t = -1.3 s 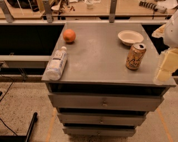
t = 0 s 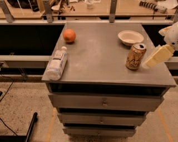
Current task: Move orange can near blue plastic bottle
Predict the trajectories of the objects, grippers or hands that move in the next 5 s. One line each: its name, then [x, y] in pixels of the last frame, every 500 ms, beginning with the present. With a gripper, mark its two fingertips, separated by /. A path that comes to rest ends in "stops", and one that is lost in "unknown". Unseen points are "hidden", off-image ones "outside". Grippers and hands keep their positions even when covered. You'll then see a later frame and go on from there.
orange soda can: [136, 56] [136, 56] [136, 55] [130, 51] [124, 48] [116, 47] [103, 52] [94, 54] [95, 54] [86, 51] [76, 50]
robot gripper with yellow fingers: [144, 66]/[160, 32] [135, 60]/[150, 36] [128, 58]/[134, 48] [123, 54]/[129, 45] [118, 51]/[123, 42] [111, 50]/[115, 42] [98, 54]/[102, 45] [89, 57]/[93, 48] [90, 57]/[94, 48] [82, 54]/[86, 45] [73, 54]/[76, 44]

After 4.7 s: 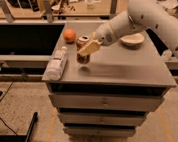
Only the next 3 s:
orange soda can: [83, 50] [77, 50] [77, 51] [78, 54] [78, 59] stops
robot gripper with yellow fingers: [79, 53]/[83, 44] [73, 54]/[77, 44] [73, 55]/[77, 45] [74, 58]/[77, 48] [76, 65]/[80, 42] [81, 63]/[86, 35] [91, 54]/[96, 25]

